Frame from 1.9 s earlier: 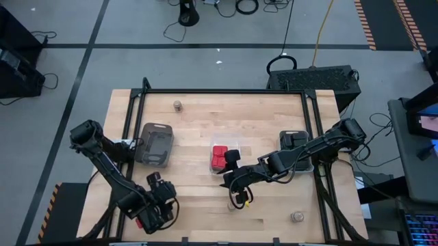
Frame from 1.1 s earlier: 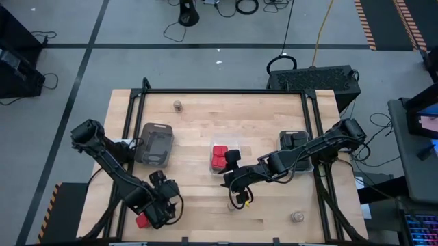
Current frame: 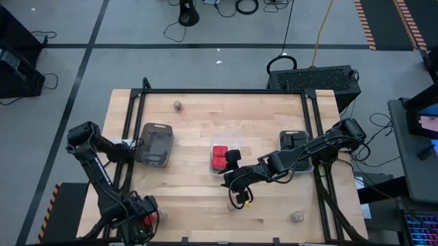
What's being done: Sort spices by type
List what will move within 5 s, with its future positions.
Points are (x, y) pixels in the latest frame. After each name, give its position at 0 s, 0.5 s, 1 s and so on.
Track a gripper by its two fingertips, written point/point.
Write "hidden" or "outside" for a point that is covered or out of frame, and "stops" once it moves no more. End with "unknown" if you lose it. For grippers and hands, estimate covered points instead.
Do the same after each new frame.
red-lidded spice jar: (149, 218) (151, 218) (152, 217) (152, 217) (151, 205) (169, 175) (204, 145) (221, 136) (223, 137) (223, 140) (222, 141)
robot's left gripper: (143, 209)/(149, 228) (142, 209)/(149, 227) (142, 206)/(148, 223) (142, 209)/(146, 220) (140, 200)/(143, 211) (162, 166)/(166, 177) (197, 132)/(200, 144) (219, 130)/(219, 141) (220, 129)/(220, 139) (217, 132)/(217, 142) (218, 133)/(217, 144)
robot's right gripper: (221, 184)/(219, 174) (221, 184)/(219, 174) (221, 184)/(219, 174) (221, 184)/(219, 174) (221, 183)/(219, 174) (232, 171)/(231, 162) (239, 160)/(240, 151) (252, 149)/(254, 140) (257, 146)/(259, 137) stops

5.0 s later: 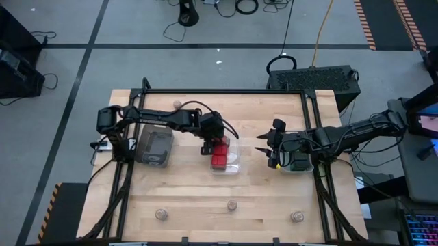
robot's left gripper: (218, 133)/(217, 144) (219, 133)/(218, 144) (215, 131)/(214, 143) (189, 141)/(190, 155) (171, 178)/(171, 193) (165, 194)/(165, 210) (160, 190)/(161, 205) (161, 202)/(161, 216) (163, 205)/(162, 220) stops
robot's right gripper: (254, 147)/(256, 138) (255, 147)/(256, 138) (255, 147)/(256, 138) (253, 150)/(254, 141) (253, 151)/(254, 142) (249, 153)/(250, 145) (242, 163)/(241, 154) stops

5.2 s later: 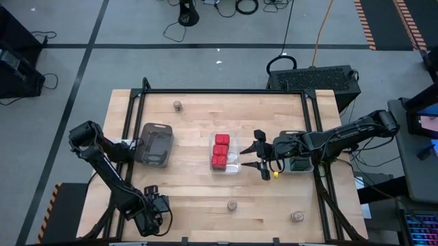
robot's left gripper: (161, 206)/(161, 219) (161, 208)/(161, 218) (165, 198)/(165, 208) (160, 151)/(164, 158) (155, 133)/(161, 138) (159, 131)/(165, 136) (162, 132)/(168, 136) (164, 133)/(171, 137) (167, 130)/(173, 135) (164, 124)/(170, 131) (190, 141)/(189, 153)
robot's right gripper: (241, 164)/(240, 154) (241, 164)/(240, 154) (241, 164)/(240, 154) (241, 164)/(240, 154) (241, 164)/(240, 154) (241, 164)/(240, 154) (241, 164)/(240, 154) (241, 164)/(240, 154) (241, 164)/(240, 154) (241, 164)/(240, 154) (255, 176)/(257, 168)

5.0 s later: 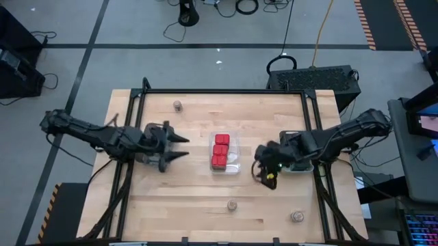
robot's left gripper: (190, 141)/(189, 153) (197, 149)/(196, 162) (197, 148)/(195, 162) (197, 149)/(195, 163) (197, 149)/(195, 163) (197, 149)/(195, 163) (197, 149)/(195, 163) (194, 159)/(190, 173) (196, 164)/(191, 178) (191, 159)/(187, 172) (182, 152)/(178, 165)
robot's right gripper: (255, 176)/(257, 168) (282, 214)/(287, 206) (289, 216)/(297, 208) (294, 224)/(304, 213) (297, 225)/(306, 214) (293, 223)/(302, 213) (296, 222)/(300, 216) (287, 215)/(290, 209) (243, 196)/(244, 188) (220, 184)/(220, 177) (202, 189)/(201, 182)

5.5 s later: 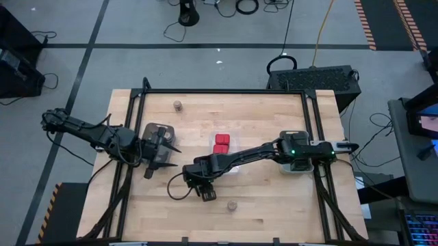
robot's left gripper: (182, 153)/(178, 166) (182, 153)/(178, 166) (182, 153)/(178, 166) (185, 159)/(181, 171) (190, 184)/(184, 195) (195, 201)/(190, 212) (209, 196)/(207, 207) (217, 193)/(217, 204) (216, 187)/(217, 198) stops
robot's right gripper: (202, 188)/(200, 180) (203, 189)/(201, 179) (204, 186)/(202, 175) (224, 193)/(222, 181) (223, 209)/(221, 196) (220, 214)/(218, 201) (226, 202)/(226, 189) (237, 197)/(240, 184) stops

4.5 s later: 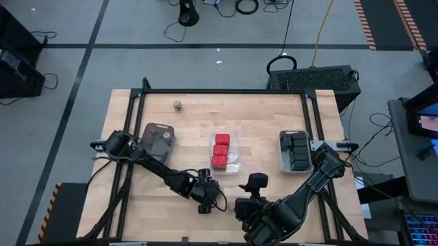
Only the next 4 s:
round clear spice shaker: hidden hidden (211, 187) (197, 179) (193, 183) (194, 184) (192, 184) stops
robot's left gripper: (215, 187)/(215, 197) (215, 187)/(215, 197) (213, 182)/(212, 192) (198, 177)/(195, 187) (198, 183)/(194, 193) (199, 182)/(195, 193) (197, 182)/(192, 193) stops
robot's right gripper: (237, 198)/(240, 185) (237, 198)/(240, 185) (241, 195)/(243, 183) (224, 191)/(226, 179) (203, 189)/(203, 175) (196, 193)/(196, 179) (189, 195)/(190, 181) (189, 194)/(189, 179) (187, 189)/(188, 177)

